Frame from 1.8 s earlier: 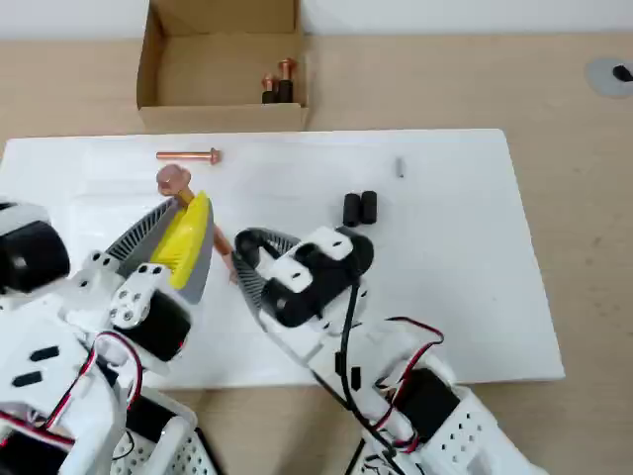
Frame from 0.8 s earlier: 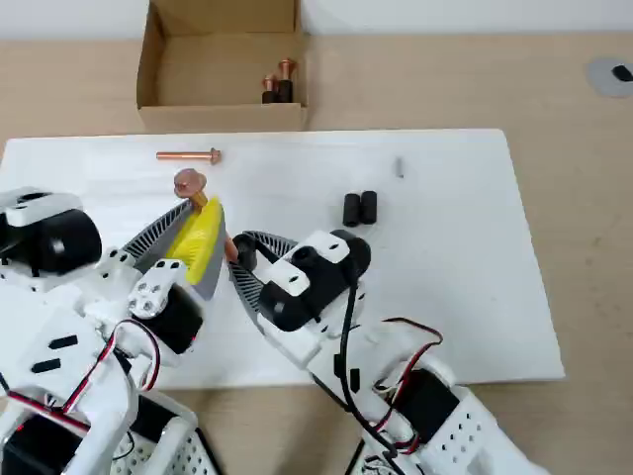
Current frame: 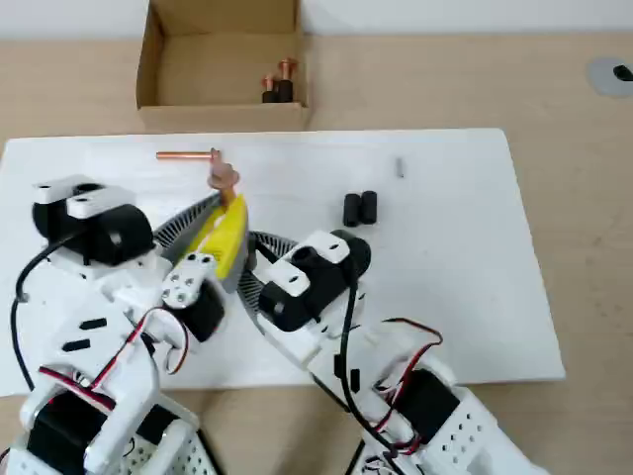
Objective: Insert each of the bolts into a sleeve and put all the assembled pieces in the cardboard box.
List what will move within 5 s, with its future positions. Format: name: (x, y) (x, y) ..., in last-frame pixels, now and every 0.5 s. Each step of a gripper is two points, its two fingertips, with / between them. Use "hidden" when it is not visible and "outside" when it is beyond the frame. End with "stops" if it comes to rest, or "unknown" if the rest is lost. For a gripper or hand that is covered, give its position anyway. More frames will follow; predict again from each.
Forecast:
copper bolt: (232, 210) (235, 203) (237, 203) (229, 209) (235, 218) (240, 216) (235, 208) (230, 206) (225, 227) (229, 227) (233, 227)
left gripper: (222, 193)/(240, 194) (223, 183)/(242, 183) (224, 183)/(244, 184) (215, 190)/(236, 191) (221, 198)/(242, 199) (227, 197)/(246, 198) (222, 190)/(241, 190) (215, 191)/(235, 190) (204, 219)/(230, 215) (211, 221)/(235, 218) (217, 222)/(239, 223)

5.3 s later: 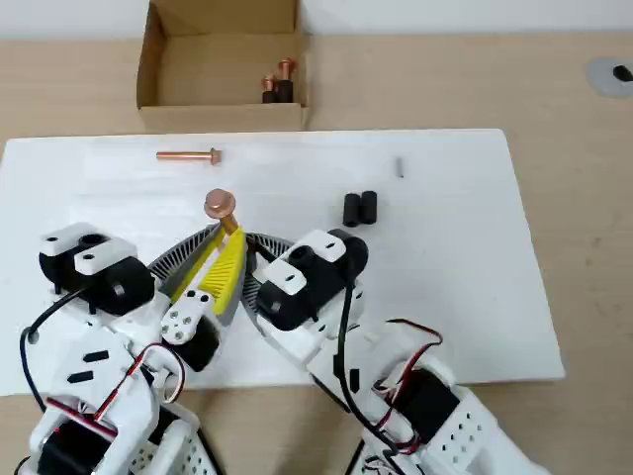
copper bolt: (233, 227) (230, 228) (232, 229) (234, 230) (236, 232) (240, 235) (246, 237) (242, 237) (244, 244) (246, 252) hidden
left gripper: (220, 224)/(240, 227) (209, 221)/(235, 217) (211, 221)/(238, 218) (214, 221)/(241, 219) (217, 222)/(243, 221) (222, 223)/(248, 226) (228, 224)/(255, 229) (223, 221)/(247, 226) (211, 225)/(245, 231) (200, 229)/(243, 237) (176, 232)/(216, 237)
right gripper: (237, 262)/(249, 234) (237, 263)/(246, 234) (239, 263)/(248, 233) (240, 262)/(250, 232) (241, 261)/(252, 232) (242, 260)/(254, 231) (242, 260)/(254, 232) (241, 262)/(252, 233) (240, 264)/(251, 233) (239, 266)/(250, 233) (240, 207)/(254, 181)

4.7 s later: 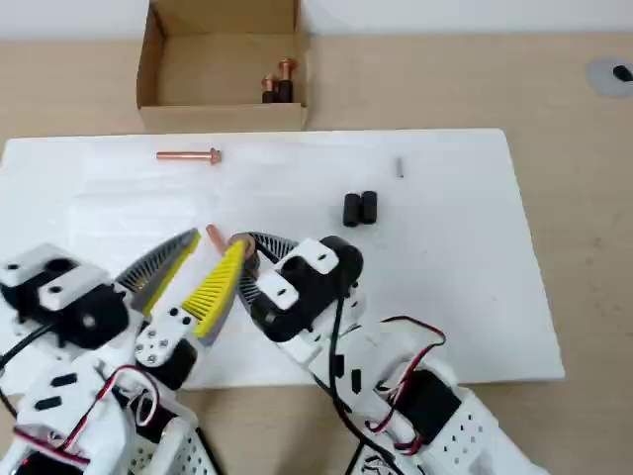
copper bolt: (247, 255) hidden hidden hidden hidden hidden hidden (254, 91) (255, 91) hidden hidden
black sleeve: (249, 258) hidden hidden hidden hidden hidden hidden (255, 98) (255, 98) hidden hidden
left gripper: (196, 231)/(242, 239) (163, 234)/(198, 236) (131, 237)/(154, 232) (129, 233)/(149, 226) (132, 229)/(152, 222) (126, 229)/(147, 222) (114, 221)/(138, 209) (124, 158)/(149, 146) (154, 139)/(179, 126) (173, 149)/(194, 149) (182, 149)/(194, 173)
right gripper: (238, 266)/(249, 234) (241, 167)/(256, 145) (243, 67)/(264, 57) (246, 53)/(268, 46) (249, 68)/(271, 62) (249, 81)/(290, 65) (255, 70)/(325, 40) (286, 65)/(357, 42) (403, 53)/(482, 25) (459, 90)/(541, 61) (442, 167)/(517, 142)

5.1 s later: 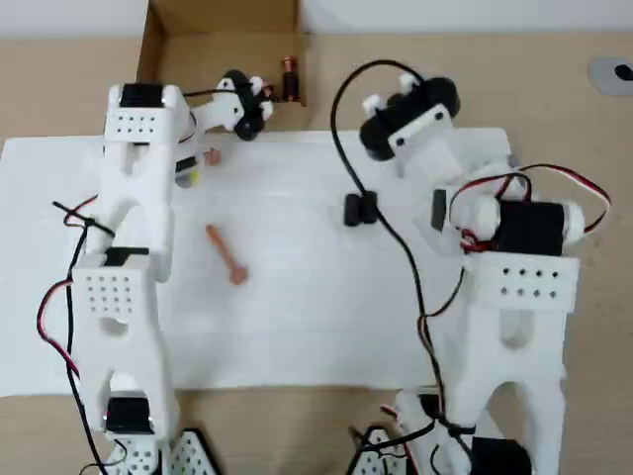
copper bolt: (190, 155) (190, 157) (191, 158) (191, 158) hidden (89, 161) (103, 218) (108, 229) (108, 229) (109, 238) (111, 248)
black sleeve: (369, 207) (369, 207) (369, 207) (369, 207) (369, 207) (369, 207) (369, 207) hidden (366, 209) (332, 215) (298, 221)
black sleeve: (351, 210) (351, 210) (351, 210) (351, 210) (351, 210) (351, 210) (351, 210) (347, 211) (351, 211) (316, 217) (281, 222)
left gripper: (184, 148)/(194, 177) (191, 151)/(198, 171) (196, 153)/(202, 165) (195, 142)/(206, 152) (144, 116)/(160, 119) (76, 144)/(97, 134) (93, 205)/(116, 196) (99, 215)/(122, 208) (99, 215)/(122, 208) (100, 222)/(122, 215) (101, 229)/(123, 222)
right gripper: (438, 182)/(512, 158) (437, 183)/(510, 161) (436, 184)/(508, 162) (436, 184)/(508, 162) (417, 183)/(483, 165) (368, 186)/(426, 174) (338, 199)/(398, 189) (335, 208)/(392, 196) (346, 209)/(396, 196) (325, 215)/(372, 198) (303, 220)/(349, 200)

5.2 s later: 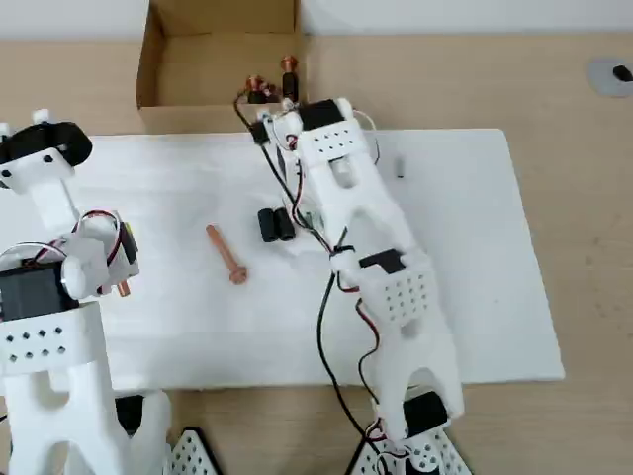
copper bolt: (112, 252) (112, 252) (112, 255) (112, 256) (112, 256) (111, 256) (76, 231) (83, 194) (125, 193) (182, 212) (188, 221)
black sleeve: (284, 224) (286, 225) (284, 227) (280, 227) (287, 224) (297, 205) hidden hidden (226, 240) (232, 247) (234, 248)
black sleeve: (267, 225) (269, 226) (268, 227) (249, 229) (230, 230) stops
left gripper: (101, 232)/(124, 225) (101, 232)/(124, 225) (102, 233)/(125, 226) (103, 235)/(127, 228) (103, 235)/(127, 228) (101, 235)/(124, 228) (56, 216)/(77, 205) (59, 188)/(80, 177) (104, 187)/(125, 176) (162, 202)/(184, 195) (167, 210)/(191, 204)
right gripper: (295, 223)/(339, 201) (281, 221)/(326, 196) (273, 224)/(317, 199) (265, 230)/(305, 210) (276, 227)/(299, 217) (286, 206)/(309, 197) (291, 213)/(316, 198) (281, 230)/(303, 212) (235, 244)/(255, 225) (221, 257)/(241, 235) (222, 257)/(243, 235)

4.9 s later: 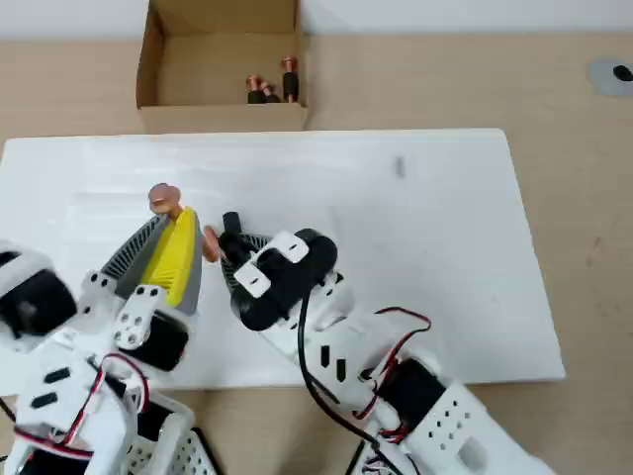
copper bolt: (186, 224) (195, 211) (205, 208) (215, 213) (224, 229) (231, 247) hidden hidden hidden hidden hidden
left gripper: (165, 213)/(189, 207) (174, 199)/(198, 192) (186, 196)/(209, 191) (198, 201)/(220, 198) (207, 219)/(232, 213) (211, 229)/(248, 229) (195, 224)/(231, 221) (180, 220)/(213, 213) (169, 219)/(199, 207) (171, 228)/(199, 211) (178, 240)/(203, 226)
right gripper: (222, 257)/(242, 235) (223, 258)/(243, 235) (224, 259)/(244, 235) (228, 261)/(245, 236) (230, 260)/(246, 235) (228, 263)/(247, 237) (245, 201)/(265, 182) (262, 140)/(283, 127) (273, 91)/(296, 84) (262, 93)/(286, 86) (247, 100)/(272, 92)

